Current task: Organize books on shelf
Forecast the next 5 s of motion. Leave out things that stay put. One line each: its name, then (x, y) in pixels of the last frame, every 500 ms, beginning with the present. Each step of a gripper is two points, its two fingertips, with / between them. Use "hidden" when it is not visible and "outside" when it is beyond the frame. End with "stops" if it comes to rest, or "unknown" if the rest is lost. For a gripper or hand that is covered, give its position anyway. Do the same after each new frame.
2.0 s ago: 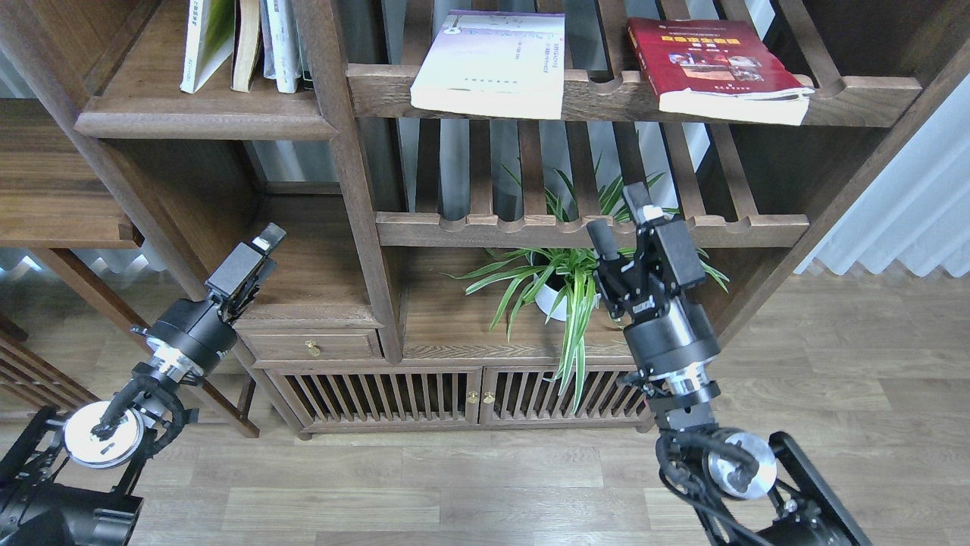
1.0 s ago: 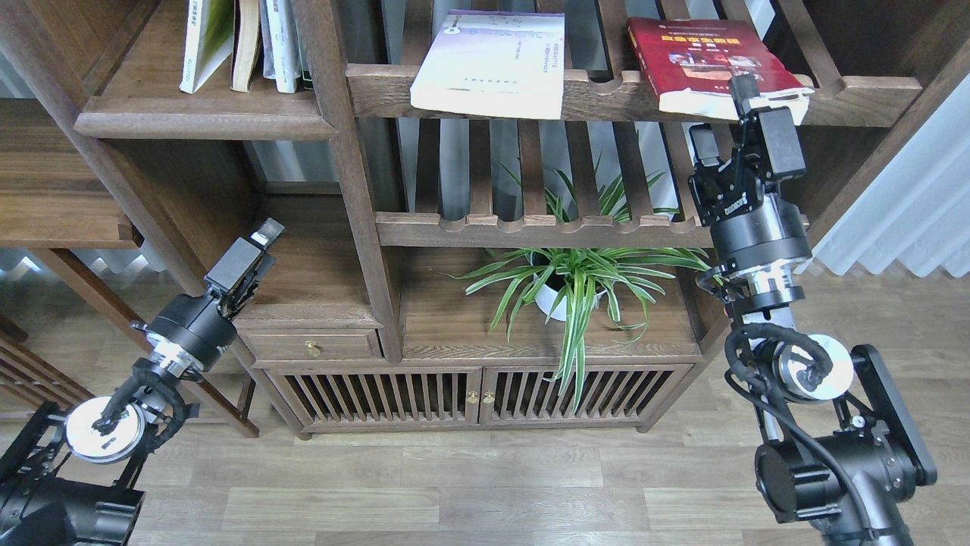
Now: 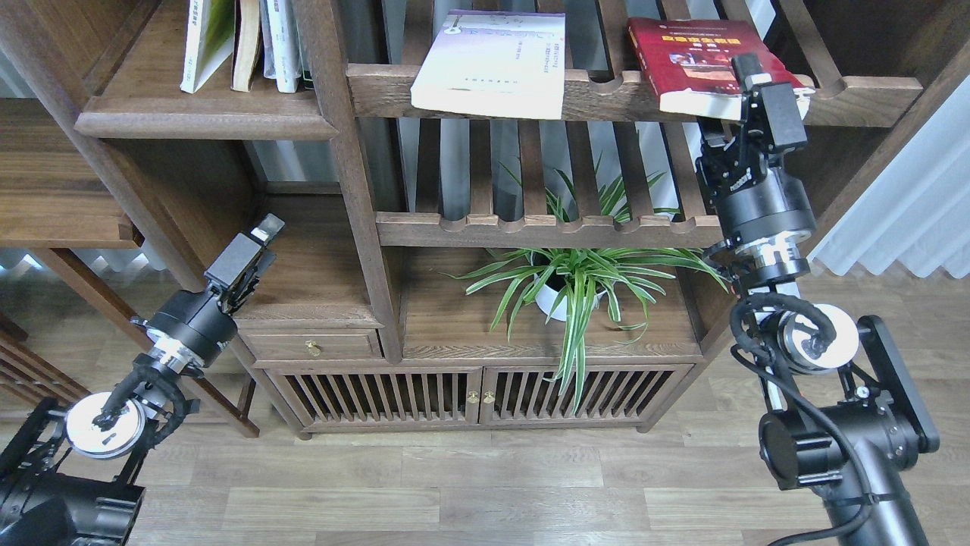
red book: (717, 70) (715, 69) (711, 67) (714, 56) (707, 60) (714, 111) (665, 193) (606, 285) (544, 328) (512, 344) (504, 350)
robot's left gripper: (251, 211)/(311, 254) (250, 210)/(310, 252) (249, 210)/(310, 252) (250, 209)/(310, 251) (248, 210)/(309, 252) (254, 216)/(314, 258) (266, 251)/(322, 292) (316, 289)/(370, 325) (369, 272)/(426, 306) (416, 291)/(470, 331) (444, 301)/(491, 343)
robot's right gripper: (765, 76)/(685, 89) (770, 74)/(700, 83) (777, 69)/(729, 74) (773, 67)/(750, 69) (766, 71)/(757, 72) (768, 143)/(764, 143) (715, 251)/(711, 251) (649, 304)/(645, 305) (586, 329)/(583, 331) (568, 333)/(564, 335) (553, 348)/(549, 350)

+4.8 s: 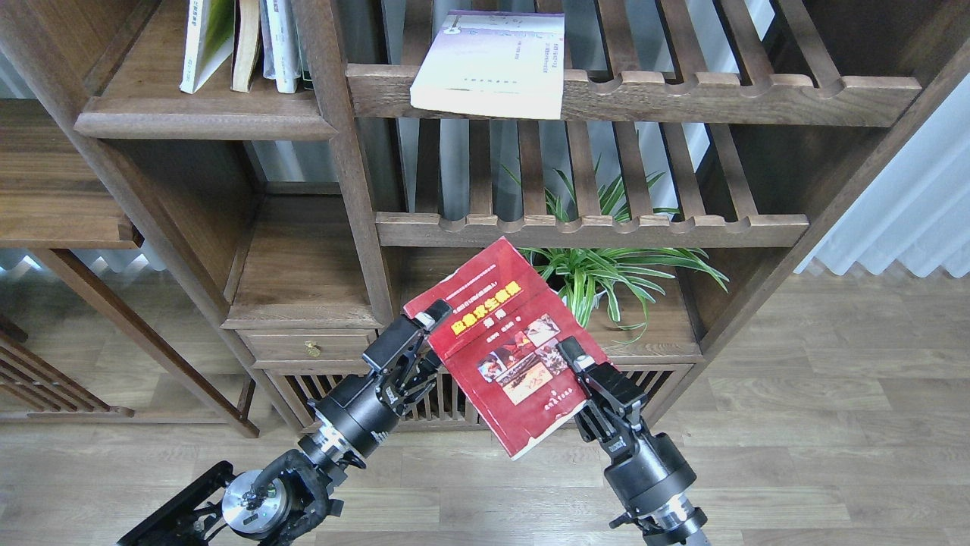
red book: (506, 347) (499, 355) (499, 361) (501, 372) (448, 370) (366, 371) (250, 357) (180, 328) (138, 261) (101, 196) (61, 101)
robot's left gripper: (436, 303)/(487, 346) (464, 301)/(494, 330) (488, 325)/(491, 328) (479, 341)/(482, 344) (427, 333)/(429, 336) (343, 342)/(346, 344) (233, 330)/(235, 332) (171, 299)/(172, 300) (111, 228)/(113, 229) (67, 158)/(68, 159) outside
robot's right gripper: (561, 342)/(558, 344) (549, 352)/(545, 354) (547, 357)/(543, 360) (578, 346)/(546, 364) (621, 358)/(566, 390) (623, 359)/(568, 390) (615, 357)/(557, 387) (604, 345)/(546, 374) (598, 336)/(540, 364) stops

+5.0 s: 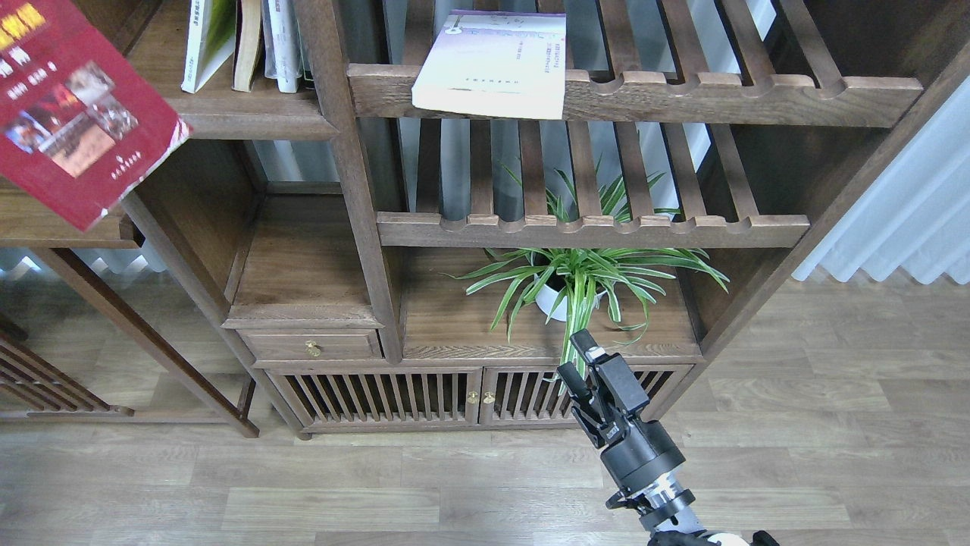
red book: (59, 97) (49, 42) (59, 24) (102, 7) (145, 4) (144, 2) (142, 3) (140, 4) (152, 4) (166, 3) (165, 4)
robot's right gripper: (598, 333)/(540, 361) (596, 333)/(538, 360) (596, 332)/(537, 360) (596, 332)/(538, 360) (596, 332)/(538, 359) (598, 330)/(540, 357) (601, 325)/(542, 352) (601, 324)/(542, 351) (601, 324)/(542, 351) (601, 324)/(542, 350) (599, 311)/(540, 338)

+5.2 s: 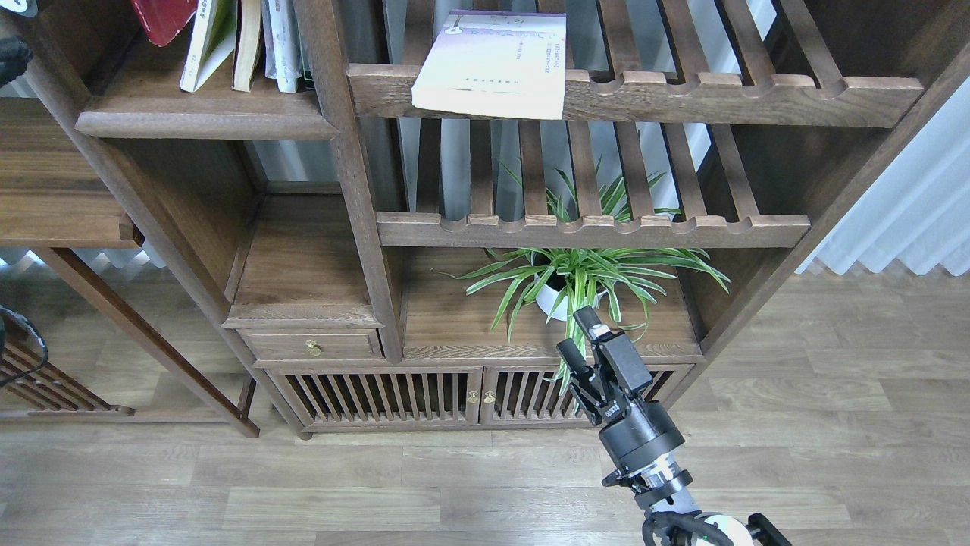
red book: (164, 5) (156, 28) (163, 30) (173, 30) (182, 28) (191, 33) (218, 33) (202, 38) stops
thin green and white book: (209, 39) (209, 39) (211, 39) (213, 39) (219, 39) (226, 39) (248, 38) (232, 39) stops
robot's left gripper: outside outside outside outside outside outside outside outside outside/(211, 3) outside/(186, 23) (116, 18)/(159, 62)
robot's right gripper: (600, 310)/(541, 337) (603, 307)/(542, 332) (603, 297)/(543, 322) (603, 284)/(542, 310) (609, 278)/(548, 302) (616, 275)/(554, 298) (623, 275)/(560, 297) (622, 275)/(559, 297) (619, 279)/(557, 302) (616, 284)/(554, 307) (596, 277)/(535, 304)

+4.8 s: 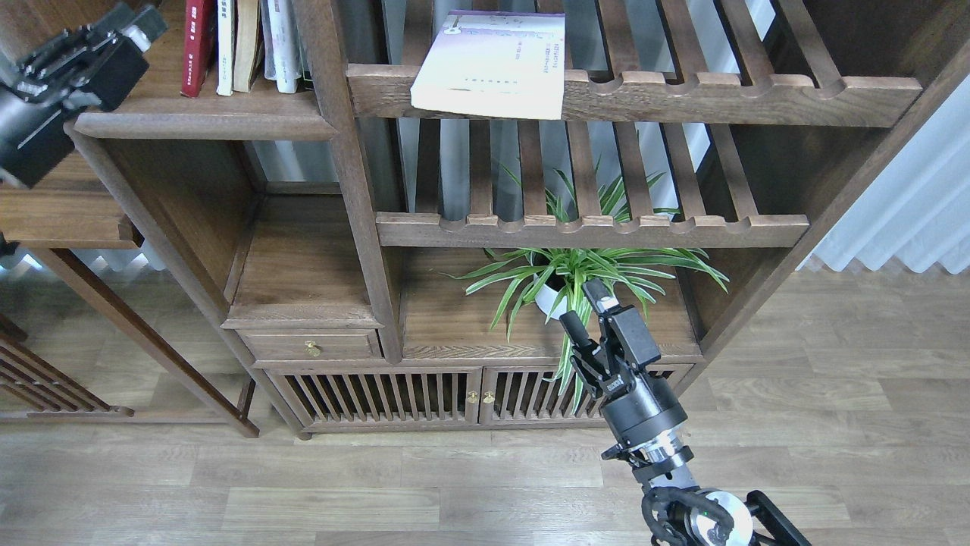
white and lavender book: (491, 65) (491, 65) (491, 65) (491, 65) (491, 65) (491, 65) (491, 65) (491, 65) (500, 43) (488, 26) (500, 81)
robot's left gripper: outside/(167, 41) (141, 135)/(204, 186) (212, 243)/(274, 288) (219, 312)/(273, 354) (220, 326)/(274, 367) (214, 331)/(268, 371) (217, 329)/(271, 370) (215, 328)/(269, 368) (211, 327)/(267, 366) (208, 325)/(263, 364) (208, 307)/(271, 337)
robot's right gripper: (604, 281)/(542, 306) (585, 248)/(522, 278) (539, 245)/(476, 284) (506, 164)/(440, 212) (506, 114)/(436, 159) (515, 99)/(446, 142) (509, 64)/(438, 110) (515, 54)/(446, 98) (515, 44)/(491, 57) (497, 30)/(487, 36) (522, 127)/(511, 132)

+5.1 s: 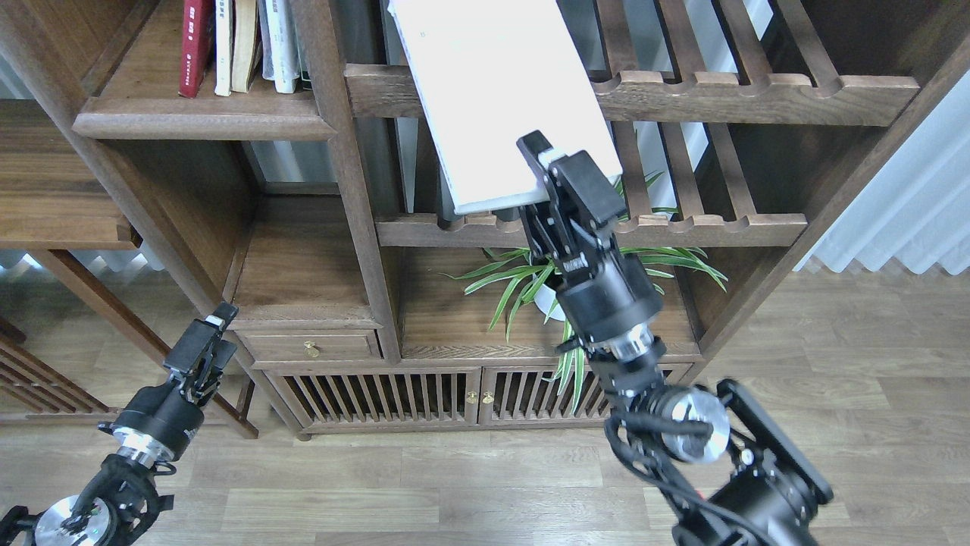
white and lavender book: (502, 88) (488, 216) (439, 267) (434, 274) (424, 277) (415, 288) (425, 296) (404, 305) (347, 342) (210, 282) (125, 202)
robot's left gripper: (209, 305)/(272, 334) (240, 243)/(305, 264) (236, 167)/(302, 202) (294, 195)/(350, 238) (339, 229)/(387, 275) (388, 242)/(411, 268) (411, 257)/(415, 261) (401, 264)/(403, 266) (339, 309)/(341, 312) (194, 247)/(195, 248) (108, 178)/(108, 178)
robot's right gripper: (525, 138)/(514, 142) (507, 252)/(495, 258) (460, 306)/(449, 315) (461, 290)/(450, 300) (446, 296)/(435, 307) (441, 306)/(429, 317) (446, 311)/(432, 324) (490, 283)/(433, 335) (567, 267)/(508, 305) (571, 275)/(514, 310) (569, 266)/(512, 302)

